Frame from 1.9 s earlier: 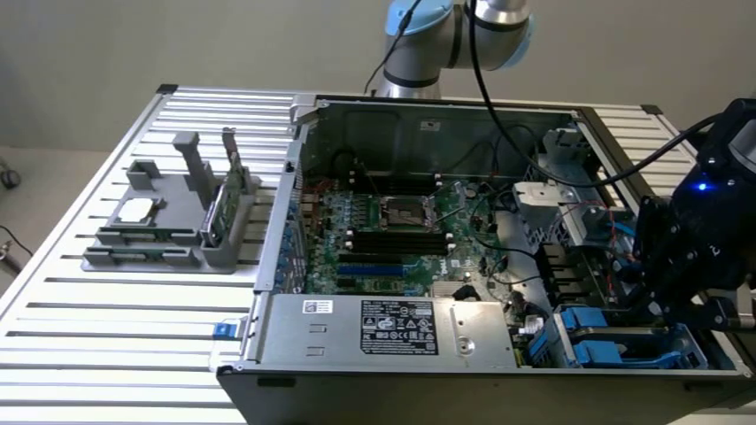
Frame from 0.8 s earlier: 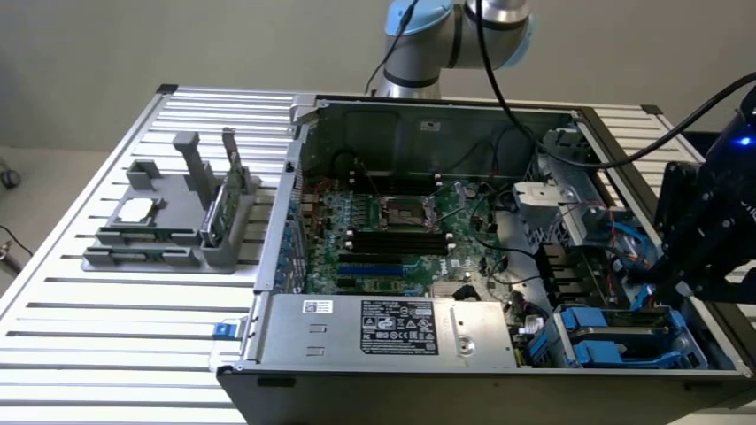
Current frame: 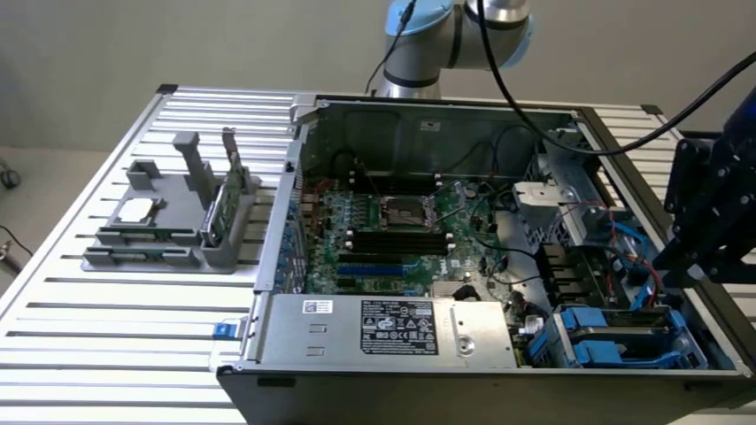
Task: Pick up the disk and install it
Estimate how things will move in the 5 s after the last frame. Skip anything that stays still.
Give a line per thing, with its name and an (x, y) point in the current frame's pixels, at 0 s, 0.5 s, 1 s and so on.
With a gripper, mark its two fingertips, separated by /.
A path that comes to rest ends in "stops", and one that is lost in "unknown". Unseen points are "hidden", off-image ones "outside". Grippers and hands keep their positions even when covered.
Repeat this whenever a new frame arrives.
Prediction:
gripper: (666, 290)/(659, 275) (647, 288)/(639, 273) (634, 288)/(628, 273) (634, 288)/(628, 273) (634, 288)/(628, 273) (634, 287)/(627, 272) (640, 281)/(634, 267) (636, 282)/(629, 268) (629, 283)/(623, 269) (628, 286)/(622, 272) (626, 283)/(624, 277)

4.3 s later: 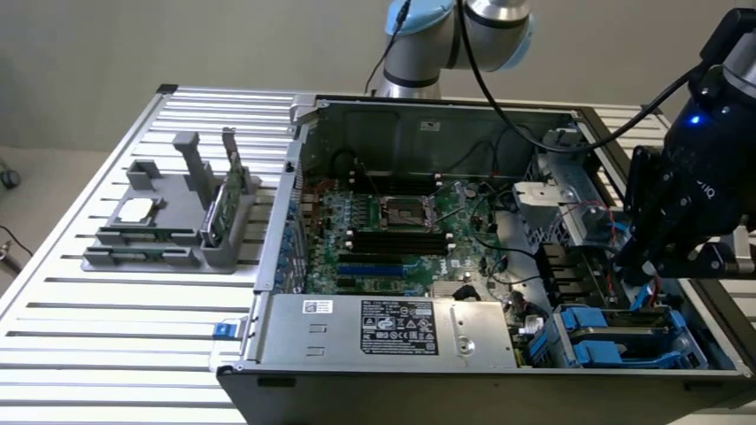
gripper: (628, 285)/(622, 271) (628, 286)/(622, 273) (625, 284)/(623, 278) (622, 286)/(619, 280) (621, 291)/(619, 285) (622, 301)/(619, 295) (620, 305)/(617, 298) (620, 306)/(618, 300) stops

